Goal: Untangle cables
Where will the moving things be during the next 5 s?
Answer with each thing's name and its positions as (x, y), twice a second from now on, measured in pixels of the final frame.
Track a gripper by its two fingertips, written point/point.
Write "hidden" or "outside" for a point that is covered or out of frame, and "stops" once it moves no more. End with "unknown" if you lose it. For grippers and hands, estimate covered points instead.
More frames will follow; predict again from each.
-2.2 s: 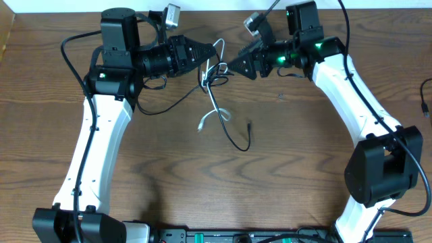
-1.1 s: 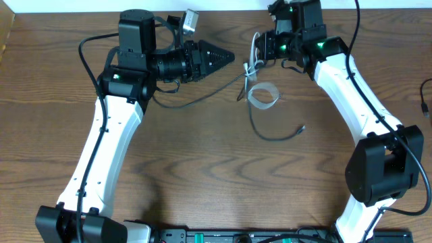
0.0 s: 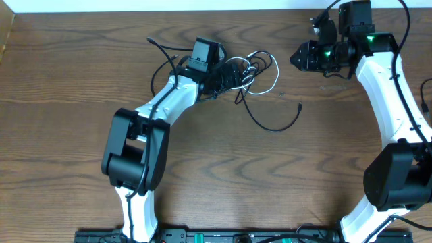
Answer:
white cable: (254, 73) (235, 81) (244, 88) (241, 91) (237, 95) (234, 95) (236, 96) (242, 104) (249, 114) (255, 118) (257, 117)
black cable: (236, 89) (227, 94) (232, 101) (230, 105) (228, 110) (228, 111) (228, 113) (232, 115) (236, 117) stops
robot's left gripper: (224, 83)/(243, 77) (236, 52)/(237, 52) (252, 49)/(253, 49) (246, 55)/(247, 55) (245, 53)/(246, 54) (245, 53)/(246, 53) (204, 63)/(205, 63) (181, 105)/(191, 103) (205, 107)/(218, 114) (240, 93)/(256, 102) (247, 97)/(262, 101)
robot's right gripper: (291, 60)/(301, 61) (277, 63)/(290, 64) (261, 67)/(273, 65) (261, 78)/(274, 76) (237, 80)/(249, 78) (233, 84)/(242, 83) (259, 80)/(259, 80) (266, 92)/(266, 92) (266, 92)/(266, 92) (266, 90)/(266, 90) (265, 84)/(265, 84)

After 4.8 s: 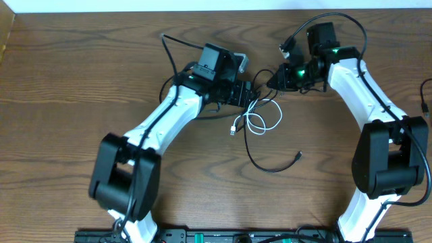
white cable: (257, 117) (257, 117) (258, 117) (260, 116) (261, 116) (255, 108) (246, 104) (234, 103) (234, 103) (240, 103) (240, 104)
black cable: (238, 115) (238, 115) (239, 115) (240, 116) (241, 116) (242, 110) (249, 105) (260, 100) (265, 101) (267, 105) (267, 111)
robot's left gripper: (240, 92)/(257, 96) (249, 103)/(254, 104) (243, 84)/(249, 85) (253, 96)/(263, 99) (263, 113)/(264, 113) (246, 87)/(247, 87) (216, 99)/(217, 100) (204, 96)/(206, 96) (185, 92)/(186, 92) (219, 88)/(220, 89) (240, 79)/(241, 79)
robot's right gripper: (268, 84)/(268, 84) (269, 86)/(269, 86) (287, 89)/(287, 89) (285, 91)/(285, 91) (285, 91)/(285, 91) (291, 88)/(291, 88) (313, 90)/(313, 90) (335, 94)/(335, 94) (364, 98)/(364, 98) (310, 70)/(327, 72) (259, 78)/(270, 66)

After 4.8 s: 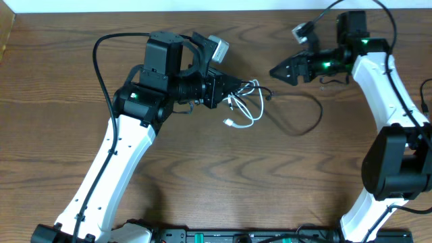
white cable: (244, 103) (233, 105) (227, 108) (197, 112) (185, 113) (185, 112) (184, 113) (190, 108) (202, 100) (213, 92) (200, 103)
black cable: (269, 107) (265, 116) (265, 122) (247, 127) (236, 127) (233, 126) (233, 126) (240, 125) (250, 123) (260, 122) (244, 124)
robot's left gripper: (239, 81)/(240, 82) (227, 78)/(228, 78) (225, 85)/(227, 85) (238, 81)/(239, 81) (209, 90)/(210, 90) (191, 99)/(192, 98) (193, 101)/(199, 100) (195, 106)/(199, 105) (199, 104)/(200, 104) (206, 87)/(207, 87) (203, 89)/(204, 89)
robot's right gripper: (269, 73)/(282, 65) (258, 78)/(267, 66) (241, 86)/(249, 72) (236, 84)/(236, 84) (243, 80)/(247, 79) (241, 81)/(248, 77) (242, 80)/(250, 77) (242, 80)/(251, 76) (241, 82)/(252, 77) (227, 81)/(237, 76) (214, 89)/(222, 83)

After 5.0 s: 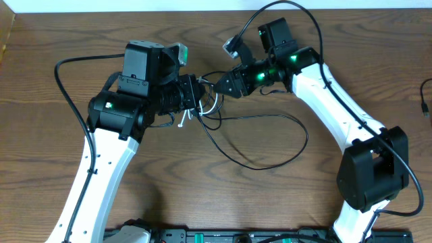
white cable: (200, 103) (200, 105) (211, 92) (229, 82) (242, 75) stops
black cable: (244, 124) (244, 124) (257, 121) (265, 120) (271, 119) stops
robot's left gripper: (203, 89)/(204, 89) (201, 89)/(202, 89) (189, 84)/(191, 84) (133, 91)/(134, 91) (171, 94)/(175, 93) (159, 92)/(171, 91) (157, 110)/(169, 109) (160, 94)/(169, 94) stops
robot's right gripper: (214, 89)/(222, 83) (209, 97)/(219, 91) (237, 91)/(238, 91) (270, 85)/(271, 85) (233, 92)/(253, 86) (227, 94)/(251, 85) stops

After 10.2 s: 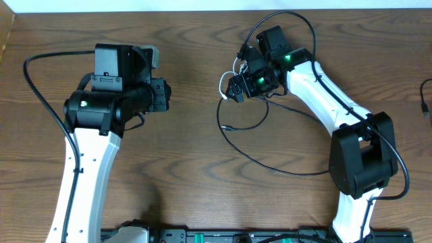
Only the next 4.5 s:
robot's left gripper: (161, 90)/(170, 90) (161, 91)/(170, 91) (161, 91)/(170, 91) (161, 91)/(170, 91) (161, 92)/(170, 92) (156, 73)/(164, 74) (158, 72)/(167, 73) (170, 69)/(181, 69) (202, 64)/(212, 64) (236, 79)/(247, 79)
robot's right gripper: (227, 94)/(251, 86) (227, 94)/(251, 86) (227, 94)/(251, 86) (227, 94)/(251, 86) (227, 94)/(251, 86) (227, 94)/(251, 86) (225, 90)/(249, 81) (223, 85)/(244, 78) (300, 33)/(320, 37) (296, 36)/(317, 40)

